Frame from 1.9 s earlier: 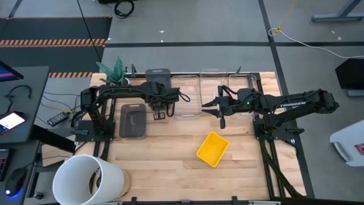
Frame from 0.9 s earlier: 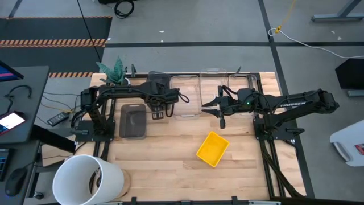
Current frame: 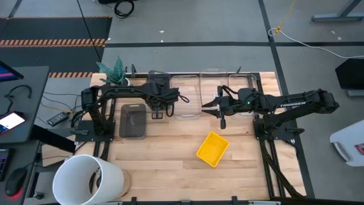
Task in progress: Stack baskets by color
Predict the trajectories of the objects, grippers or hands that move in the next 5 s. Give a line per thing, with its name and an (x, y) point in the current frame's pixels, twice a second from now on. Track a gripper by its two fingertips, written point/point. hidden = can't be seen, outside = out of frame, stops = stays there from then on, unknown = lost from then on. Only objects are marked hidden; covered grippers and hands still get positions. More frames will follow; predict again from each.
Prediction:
dark gray basket: (158, 88) (159, 89) (158, 93) stops
robot's left gripper: (158, 103)/(158, 105) (160, 107)/(160, 107) (161, 110)/(161, 111) (161, 105)/(162, 112) (162, 109)/(162, 116) (144, 123)/(145, 130) (138, 132)/(138, 138) (139, 131)/(139, 136) (139, 133)/(139, 139) (134, 133)/(134, 138) (134, 137)/(134, 137)

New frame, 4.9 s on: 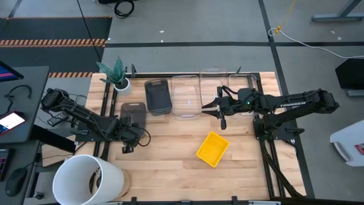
dark gray basket: (133, 120) (133, 116) (134, 104) (140, 93) (151, 86) (153, 91) (154, 96) stops
robot's left gripper: (133, 135)/(134, 137) (136, 135)/(136, 135) (138, 124)/(138, 124) (145, 111)/(145, 111) (154, 104)/(154, 104) (156, 111)/(156, 111) (155, 109)/(156, 115) (160, 108)/(161, 114) (161, 104)/(162, 110) (155, 104)/(157, 110) (150, 107)/(151, 113)
robot's right gripper: (201, 112)/(201, 108) (201, 112)/(201, 108) (201, 112)/(201, 108) (201, 111)/(201, 107) (201, 111)/(201, 107) (201, 112)/(201, 108) (201, 112)/(201, 108) (202, 114)/(202, 110) (199, 117)/(199, 113) (185, 119)/(185, 115) (182, 119)/(182, 114)

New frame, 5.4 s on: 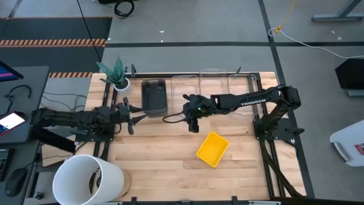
robot's right gripper: (182, 120)/(182, 113) (182, 115)/(182, 108) (185, 117)/(186, 110) (183, 120)/(184, 113) (176, 116)/(177, 109) (179, 118)/(179, 110) (184, 119)/(184, 112) (187, 119)/(188, 114) (188, 119)/(188, 117) (188, 118)/(188, 118) (187, 112)/(187, 112)

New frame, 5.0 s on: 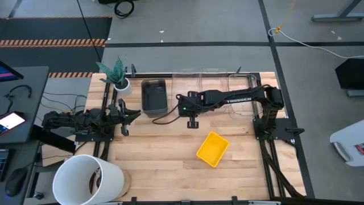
clear plastic basket: (187, 92) (193, 80) (206, 76) (212, 75) (211, 83) (208, 92) stops
clear plastic basket: (214, 90) (214, 90) (214, 90) (214, 90) (213, 91) (209, 94) (208, 96) stops
robot's right gripper: (187, 112)/(187, 112) (193, 104)/(193, 104) (206, 100)/(206, 100) (214, 100)/(214, 99) (214, 106)/(214, 105) (207, 113)/(207, 113) (207, 117)/(208, 113) (218, 118)/(219, 112) (225, 114)/(226, 108) (241, 117)/(242, 111) (244, 118)/(245, 113)

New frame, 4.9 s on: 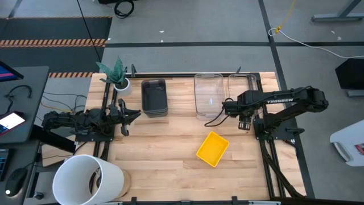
clear plastic basket: (243, 96) (243, 96) (245, 95) (245, 83) (232, 76) (216, 79) (212, 90) (211, 96) stops
robot's right gripper: (245, 118)/(246, 113) (241, 117)/(241, 113) (241, 117)/(241, 117) (238, 104)/(238, 104) (223, 101)/(223, 100) (212, 107)/(212, 107) (210, 113)/(210, 113) (206, 119)/(206, 118) (202, 122)/(202, 117) (195, 117)/(195, 111) (192, 116)/(192, 110)

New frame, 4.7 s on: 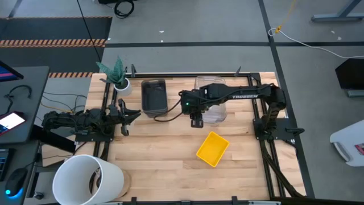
robot's right gripper: (191, 116)/(191, 110) (194, 115)/(194, 109) (204, 110)/(205, 104) (210, 109)/(211, 103) (216, 108)/(216, 103) (219, 106)/(219, 101) stops

